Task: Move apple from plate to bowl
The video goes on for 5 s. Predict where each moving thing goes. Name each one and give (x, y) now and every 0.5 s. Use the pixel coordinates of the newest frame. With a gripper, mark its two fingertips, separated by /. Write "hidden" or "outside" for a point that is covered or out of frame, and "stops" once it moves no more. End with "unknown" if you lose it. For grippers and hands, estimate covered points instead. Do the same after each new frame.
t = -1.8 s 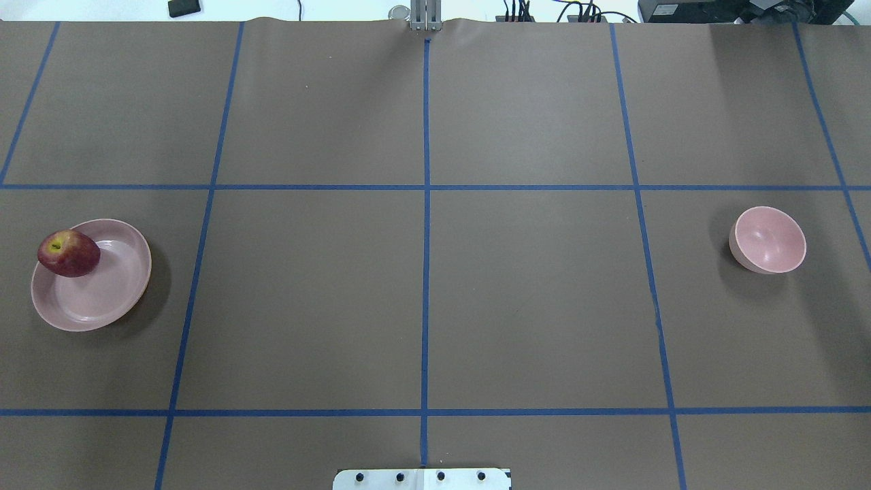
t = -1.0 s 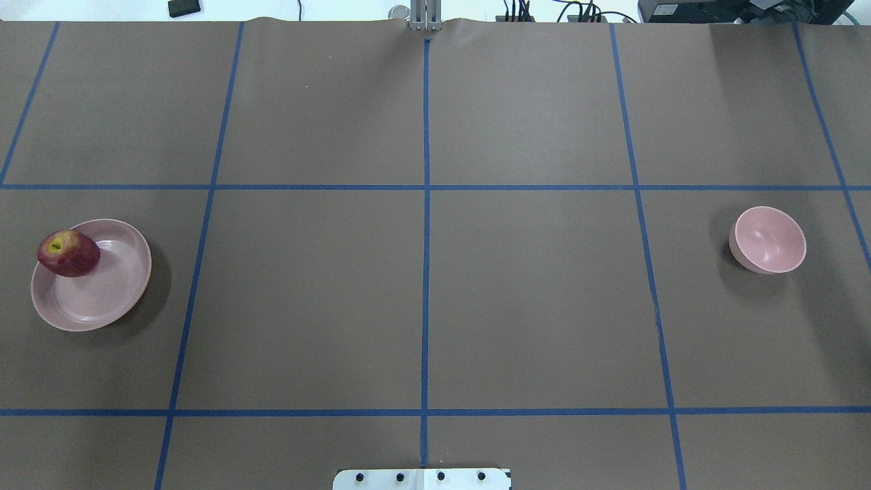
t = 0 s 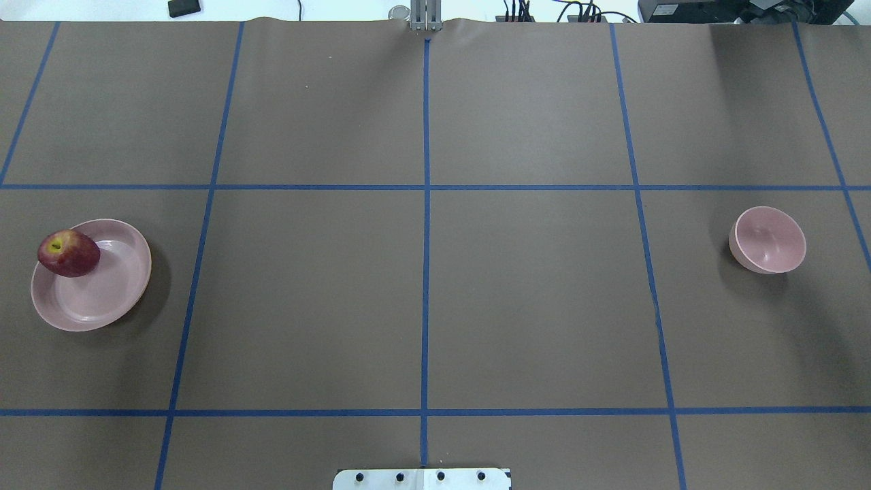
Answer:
small pink bowl: (768, 240) (768, 240) (768, 240) (768, 240) (767, 240) (754, 230) (733, 211) (675, 157) (597, 152) (535, 163) (514, 162)
robot's left gripper: outside outside outside outside outside outside outside outside/(3, 165) (6, 192)/(57, 190) (34, 216)/(85, 215) (36, 225)/(87, 226)
robot's right gripper: outside (812, 188)/(856, 178) (799, 197)/(837, 187) (780, 224)/(814, 214) (764, 247)/(796, 236) (772, 249)/(783, 245) (752, 218)/(754, 218) (695, 168)/(697, 168) (620, 167)/(622, 168) (560, 182)/(562, 183) (542, 181)/(544, 182)

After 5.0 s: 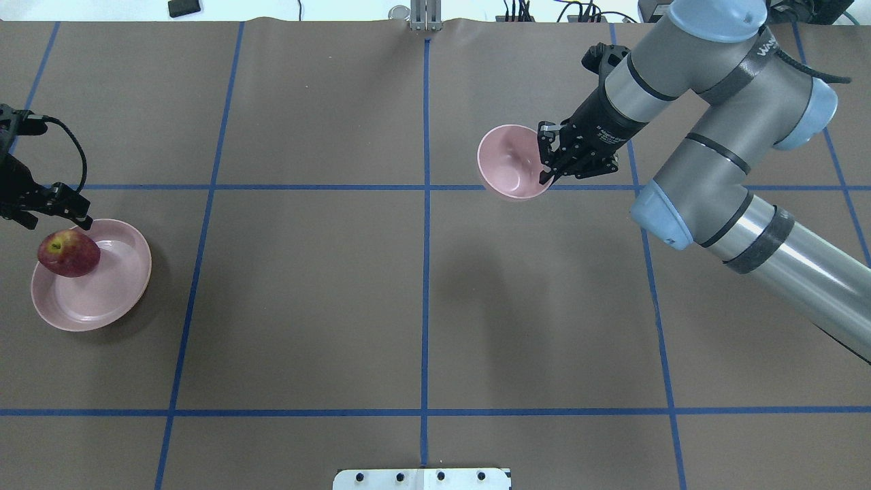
red apple: (68, 253) (68, 253) (70, 253) (70, 254) (69, 257) (72, 254) (85, 241) (95, 232) (103, 226) (134, 205) (224, 174)
small pink bowl: (514, 162) (510, 164) (499, 170) (488, 176) (479, 186) (462, 193) (438, 193) (430, 192) (421, 193) stops
robot's left gripper: (36, 225)/(87, 225) (36, 234)/(87, 235) (40, 243)/(91, 244) (50, 251)/(96, 253) (46, 259)/(88, 260) (51, 250)/(97, 250) (65, 236)/(113, 236) (74, 230)/(122, 228) (80, 225)/(128, 222) (100, 210)/(150, 206) (206, 172)/(255, 162)
robot's right gripper: (542, 181)/(544, 182) (538, 183)/(540, 184) (525, 191)/(527, 192) (518, 192)/(520, 193) (516, 194)/(518, 195) (493, 210)/(495, 210) (468, 205)/(470, 206) (459, 200)/(461, 201) (451, 203)/(453, 203) (435, 197)/(458, 202) (455, 176)/(503, 186)

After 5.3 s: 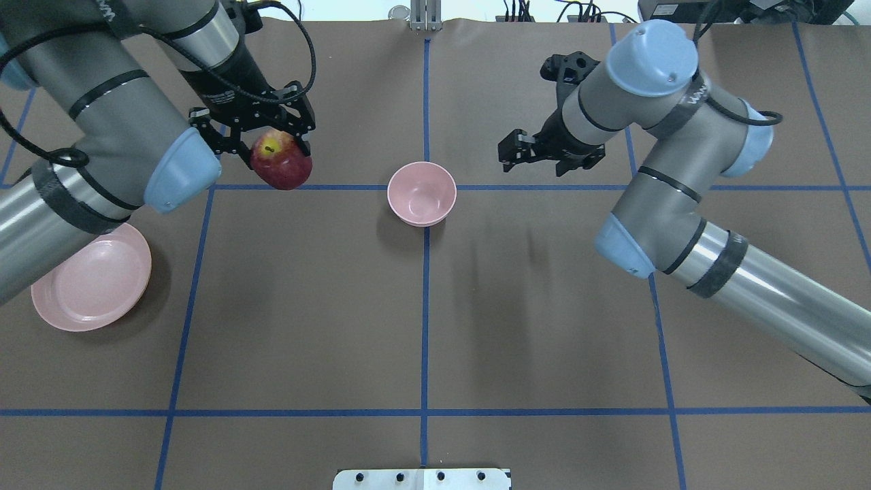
red apple: (280, 159) (354, 160) (408, 165) (422, 179) (426, 190) (422, 196) stops
robot's left gripper: (258, 164)/(306, 152) (343, 158)/(389, 144) (392, 171)/(434, 158) (404, 184)/(445, 173) (405, 192)/(444, 182) (399, 195)/(446, 183) (383, 171)/(432, 158) (244, 136)/(299, 132) (9, 104)/(71, 115) outside outside
robot's right gripper: (508, 167)/(555, 170) (622, 141)/(670, 136) (696, 136)/(746, 135) (730, 132)/(782, 133) (751, 124)/(804, 128) (764, 118)/(816, 125) (795, 105)/(848, 115) (870, 110)/outside outside outside outside

